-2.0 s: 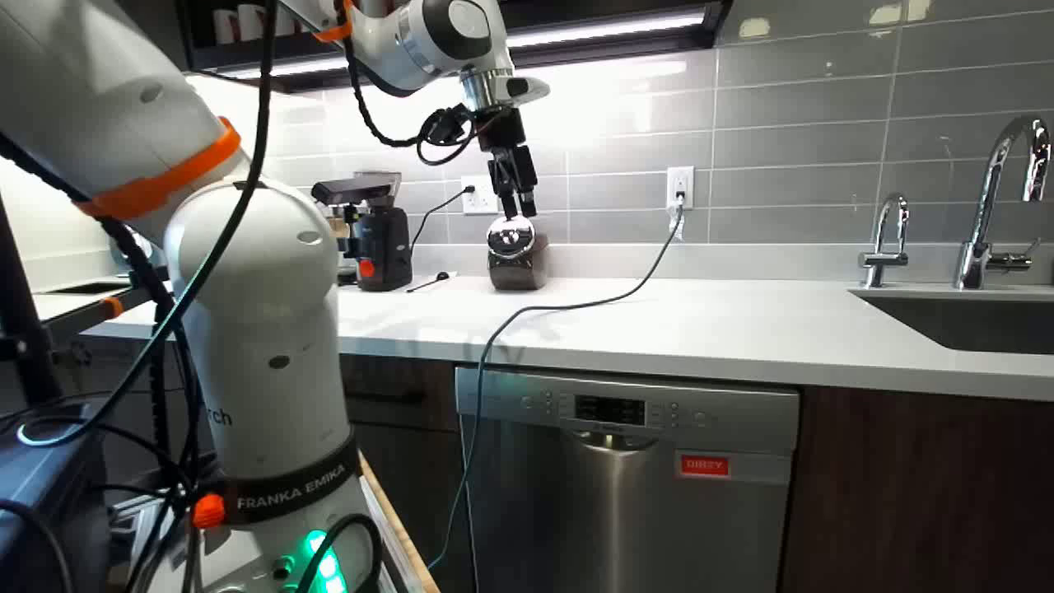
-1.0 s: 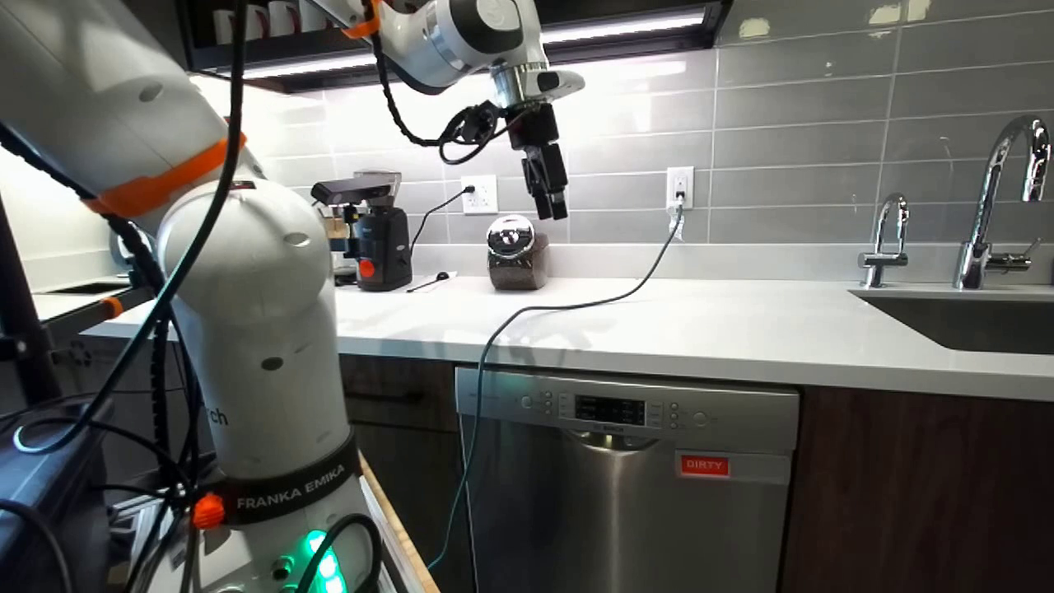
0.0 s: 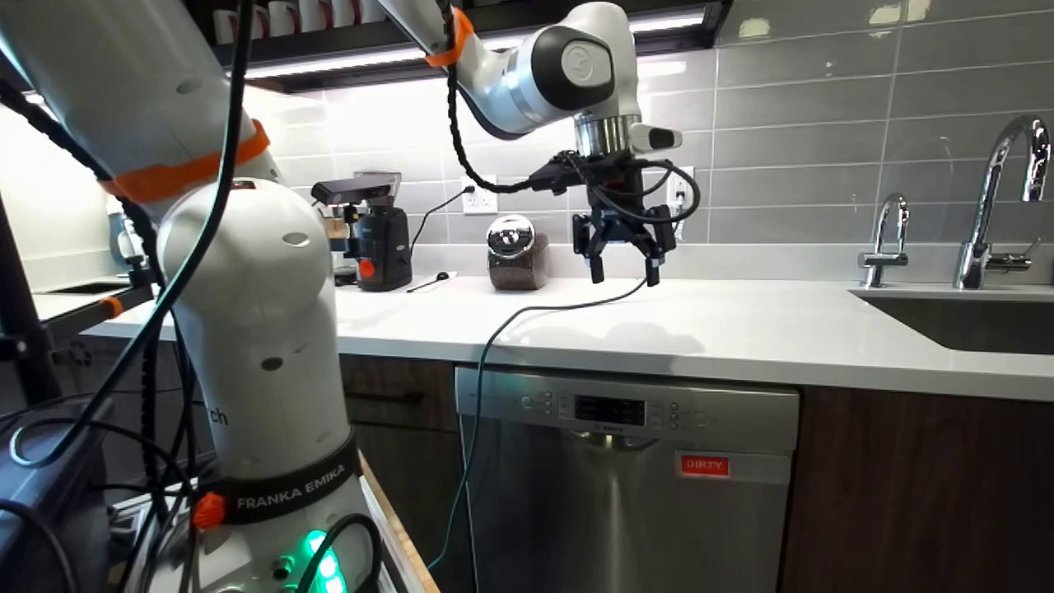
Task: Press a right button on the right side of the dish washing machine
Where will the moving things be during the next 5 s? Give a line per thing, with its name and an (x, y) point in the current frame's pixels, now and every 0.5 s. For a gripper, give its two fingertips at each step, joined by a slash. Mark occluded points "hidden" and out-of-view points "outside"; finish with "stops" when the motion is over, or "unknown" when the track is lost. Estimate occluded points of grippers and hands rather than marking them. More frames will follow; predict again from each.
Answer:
gripper: (653, 285)/(601, 283) (666, 302)/(611, 300) (666, 316)/(611, 312) (695, 363)/(631, 362) (709, 394)/(645, 396) (711, 392)/(648, 394) (708, 419)/(649, 423) (696, 437)/(643, 437) (684, 449)/(662, 448) (676, 450)/(676, 450) (679, 447)/(678, 447)

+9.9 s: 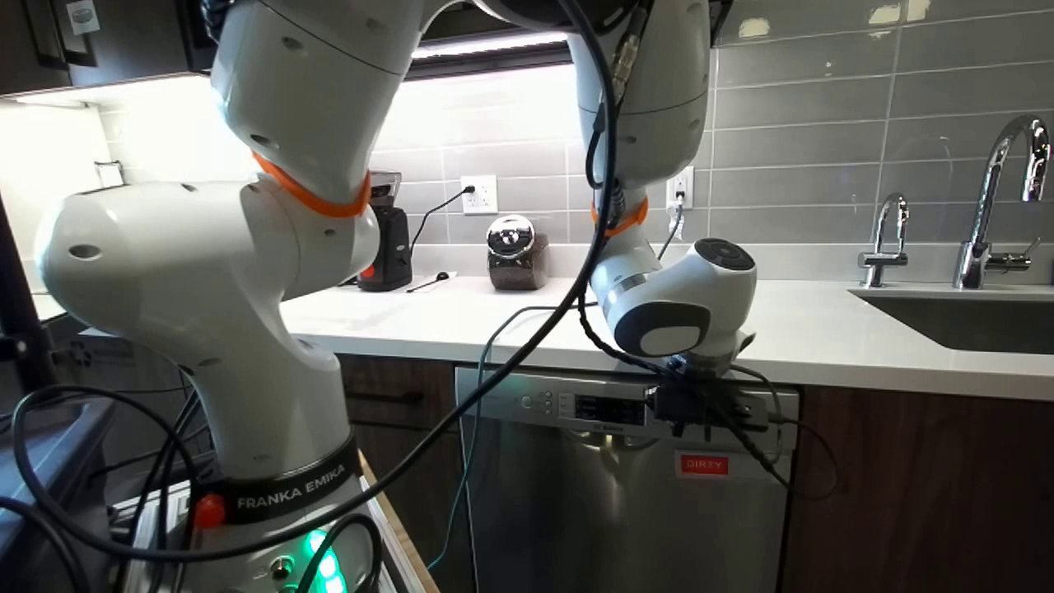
gripper: (677, 433)/(677, 433) (677, 433)/(677, 433) (677, 433)/(677, 433) (677, 433)/(677, 433) (677, 433)/(677, 433) (678, 433)/(677, 433) (681, 435)/(681, 435) (693, 436)/(677, 435) (706, 434)/(659, 430) (711, 426)/(653, 421) (705, 402)/(647, 399)

